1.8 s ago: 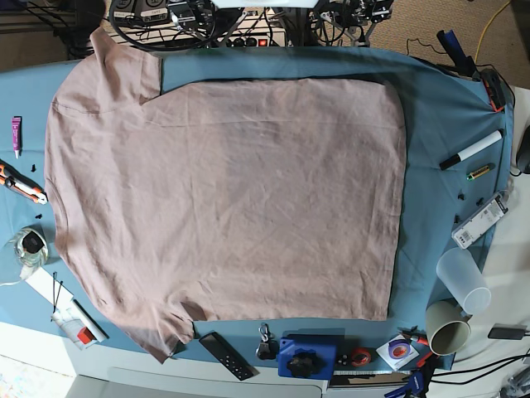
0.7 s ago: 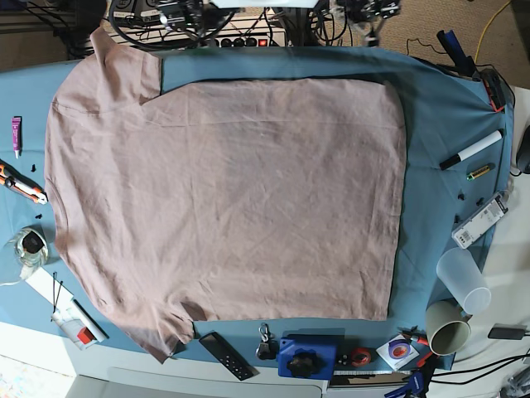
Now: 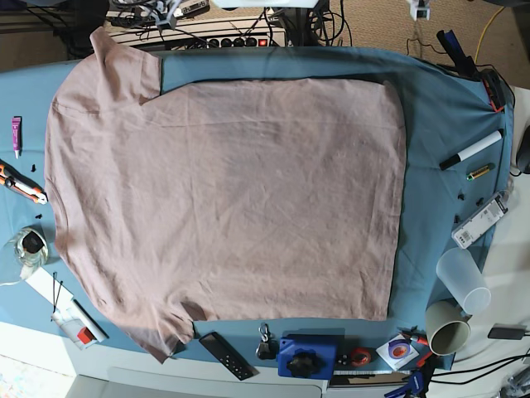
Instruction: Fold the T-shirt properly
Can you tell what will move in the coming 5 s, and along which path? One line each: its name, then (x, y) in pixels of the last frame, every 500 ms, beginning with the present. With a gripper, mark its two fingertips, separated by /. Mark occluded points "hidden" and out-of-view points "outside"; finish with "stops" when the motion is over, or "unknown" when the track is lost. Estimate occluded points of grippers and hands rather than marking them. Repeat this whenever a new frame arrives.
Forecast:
robot's left gripper: outside outside (422, 45)/(421, 45) (423, 50)/(422, 50) (423, 51)/(422, 51) (423, 52)/(422, 52) (424, 65)/(423, 64) (425, 76)/(424, 76) (422, 110)/(410, 110) (397, 111)/(387, 112) (382, 99)/(373, 100)
robot's right gripper: outside outside (93, 38)/(93, 38) (93, 53)/(72, 59) (69, 71)/(50, 72) (80, 68)/(68, 65) (105, 72)/(94, 69) (119, 73)/(108, 70) stops

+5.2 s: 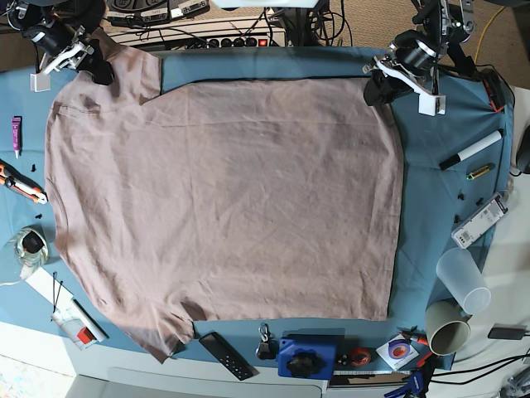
pink T-shirt: (221, 197) (221, 197) (222, 186) (227, 161) (230, 160) (227, 174) (226, 189) (228, 200) (229, 205) (230, 208) (230, 210)
robot's left gripper: (377, 103)/(369, 104) (383, 103)/(381, 103) (391, 95)/(389, 95) (415, 55)/(413, 55) (420, 73)/(419, 73) (422, 102)/(420, 102) (424, 133)/(423, 133) (425, 161)/(424, 161) (406, 188)/(405, 188) (412, 203)/(410, 203) (411, 216)/(409, 216)
robot's right gripper: (119, 69)/(109, 66) (114, 64)/(114, 64) (101, 62)/(100, 61) (88, 35)/(87, 35) (79, 46)/(78, 46) (81, 72)/(80, 72) (88, 114)/(87, 114) (93, 154)/(92, 154) (87, 169)/(86, 169) (101, 193)/(100, 193) (114, 204)/(113, 204)

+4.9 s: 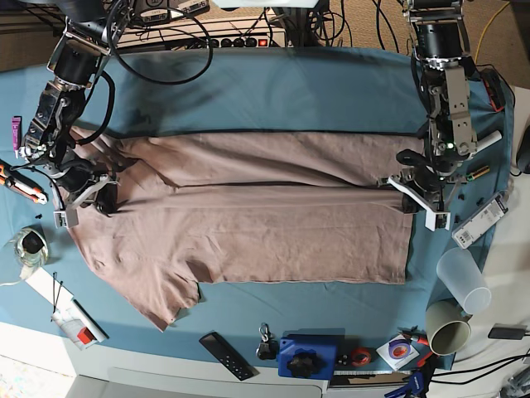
pink T-shirt: (230, 210) (230, 210) (230, 210) (230, 210) (230, 210) (230, 210) (230, 210) (230, 210) (231, 210) (230, 206) (227, 192)
robot's left gripper: (411, 214)/(409, 214) (420, 215)/(402, 216) (441, 222)/(420, 223) (429, 170)/(406, 171) (411, 161)/(390, 163) (409, 164)/(392, 165) (408, 163)/(391, 164) (408, 162)/(391, 163) (408, 163)/(391, 164) (400, 161)/(399, 162) (406, 143)/(404, 143)
robot's right gripper: (115, 203)/(114, 203) (117, 204)/(109, 204) (85, 222)/(77, 222) (53, 195)/(45, 194) (50, 186)/(42, 185) (54, 182)/(40, 180) (56, 169)/(42, 162) (73, 151)/(63, 143) (94, 159)/(83, 153) (89, 153)/(88, 152) (70, 135)/(69, 134)

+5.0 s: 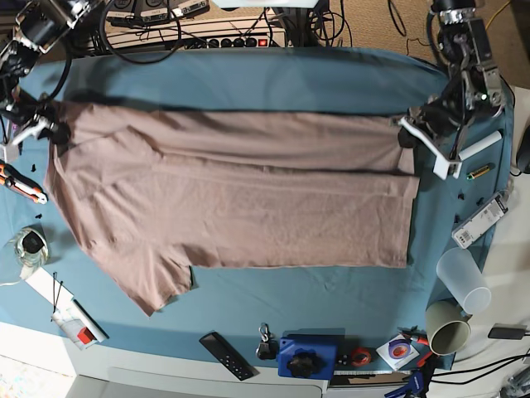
pink T-shirt: (227, 192) (229, 176) (232, 159) (234, 149) (234, 149) (234, 149) (236, 149) (237, 148) (241, 142) stops
robot's left gripper: (406, 143)/(404, 143) (414, 102)/(412, 102) (424, 98)/(420, 98) (444, 130)/(425, 128) (447, 143)/(427, 140) (445, 144)/(426, 142) (445, 149)/(426, 147) stops
robot's right gripper: (70, 135)/(69, 134) (72, 103)/(70, 103) (75, 93)/(73, 92) (46, 123)/(41, 122) (62, 198)/(55, 198) (91, 238)/(83, 237) (109, 211)/(102, 210) (125, 192)/(124, 192) (116, 151)/(115, 151) (109, 152)/(99, 154) (77, 210)/(67, 209)

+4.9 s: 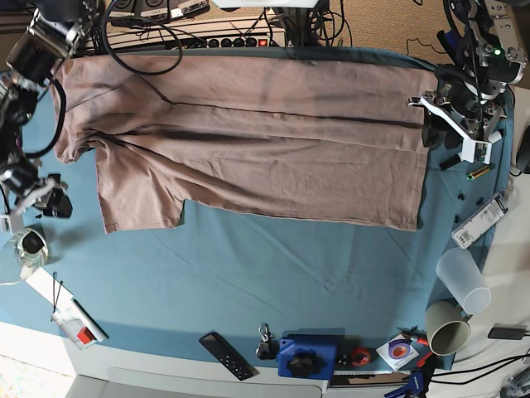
pink T-shirt: (243, 138) (244, 138) (245, 138) (245, 138) (245, 138) (245, 139) (243, 143) (242, 132) (240, 121) (239, 113) (239, 107)
robot's left gripper: (445, 149)/(426, 147) (445, 149)/(426, 147) (443, 179)/(425, 177) (418, 216)/(401, 214) (407, 219)/(392, 217) (397, 217)/(396, 216) (402, 215)/(401, 215) (404, 216)/(403, 216) (415, 186)/(414, 186) (413, 160)/(412, 160) (411, 146)/(410, 146)
robot's right gripper: (74, 206)/(63, 206) (113, 199)/(104, 198) (140, 203)/(131, 202) (141, 202)/(132, 201) (141, 202)/(132, 201) (136, 207)/(135, 207) (132, 247)/(131, 247) (121, 234)/(120, 235) (118, 190)/(117, 191) (93, 153)/(92, 153) (101, 115)/(100, 115)

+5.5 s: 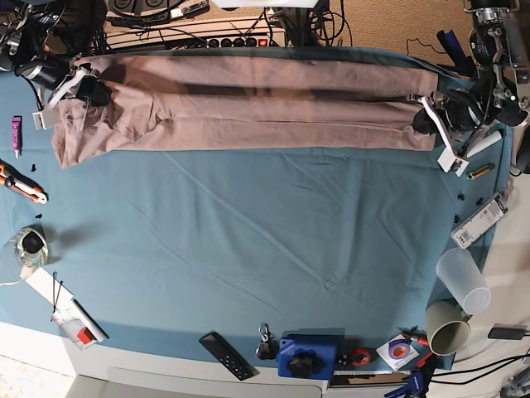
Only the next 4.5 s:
pink T-shirt: (239, 105) (239, 105) (239, 105) (230, 105) (215, 105) (200, 105) (183, 105) (173, 105) stops
robot's left gripper: (415, 132)/(414, 131) (430, 133)/(407, 124) (434, 118)/(410, 113) (405, 117)/(403, 117) (393, 127)/(390, 126) (345, 117)/(342, 115) (239, 97)/(236, 94) (189, 105)/(187, 103) (178, 109)/(162, 90) (216, 127)/(210, 121)
robot's right gripper: (110, 94)/(109, 94) (115, 97)/(108, 98) (115, 101)/(108, 102) (115, 101)/(108, 102) (115, 101)/(108, 102) (115, 102)/(108, 103) (115, 102)/(109, 103) (115, 102)/(109, 103) (115, 102)/(108, 103) (67, 118)/(61, 118)

